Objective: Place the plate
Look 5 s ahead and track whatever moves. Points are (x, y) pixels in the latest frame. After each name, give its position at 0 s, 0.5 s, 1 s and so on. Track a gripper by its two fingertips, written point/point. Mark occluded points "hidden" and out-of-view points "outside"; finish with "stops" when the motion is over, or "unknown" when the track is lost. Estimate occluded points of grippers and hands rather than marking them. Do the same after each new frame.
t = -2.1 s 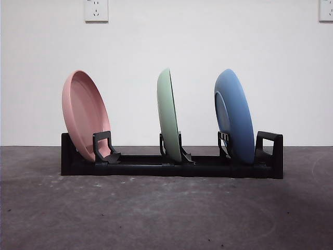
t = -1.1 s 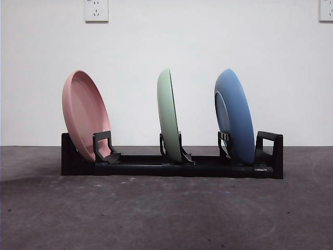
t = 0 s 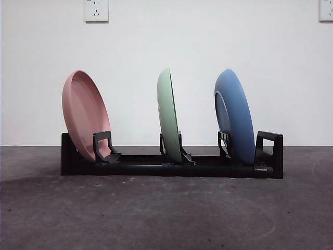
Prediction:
blue plate: (235, 116) (235, 116) (235, 116) (235, 116) (235, 116) (236, 116) (235, 104) (244, 58) (251, 31) (256, 21) (221, 106)
right gripper: outside outside (251, 2)/(274, 34) (216, 46)/(243, 79) (216, 67)/(233, 86) (218, 77)/(228, 80) (222, 65)/(228, 66) outside outside outside (158, 131)/(168, 121)

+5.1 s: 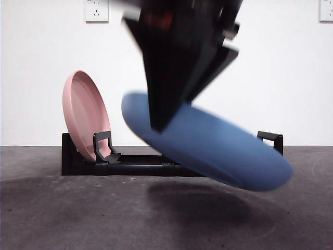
blue plate: (207, 142) (190, 190) (184, 214) stops
pink plate: (86, 116) (86, 116) (86, 116) (86, 116) (86, 116) (86, 116) (86, 116) (86, 116) (85, 115) (81, 113) (78, 91)
left gripper: outside outside outside outside (12, 45)/(42, 43) (41, 54)/(87, 67) (52, 61)/(90, 84) (60, 71)/(86, 89) (65, 73)/(77, 83) (66, 69)/(72, 77) (62, 47)/(68, 55)
right gripper: (158, 131)/(168, 121) (116, 190)/(151, 170) (95, 128)/(168, 121) (140, 0)/(202, 37) outside outside outside outside outside outside outside

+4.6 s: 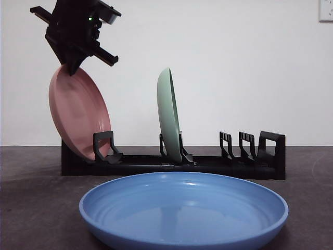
pink plate: (80, 112) (77, 84) (72, 48) (74, 18) (90, 29) (115, 99) (163, 146) (185, 172) (187, 192) (183, 203) (183, 203)
left gripper: (65, 68)/(71, 76) (61, 41)/(67, 49) outside outside outside (63, 76)/(76, 70) (101, 132)/(112, 126) (117, 152)/(127, 147) (115, 156)/(142, 144) (93, 116)/(144, 85) (72, 71)/(125, 29)

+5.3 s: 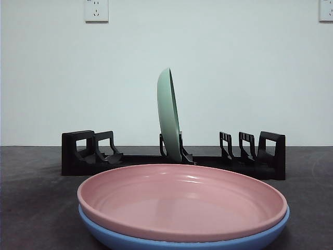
green plate: (169, 115) (169, 115) (169, 115) (169, 115) (169, 115) (169, 115) (170, 105) (182, 58) (204, 21) (204, 22) (203, 46)
right gripper: outside outside outside (160, 32)/(186, 66) (154, 58)/(179, 87) (160, 72)/(168, 78) (160, 64)/(166, 66) (165, 26)/(171, 26) outside outside outside

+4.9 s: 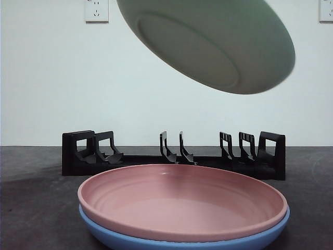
green plate: (204, 32) (196, 99) (186, 173) (183, 194) stops
right gripper: outside (134, 87)/(145, 77) (118, 178)/(131, 164) (101, 188)/(146, 158) (110, 50)/(189, 59) outside outside outside outside outside outside

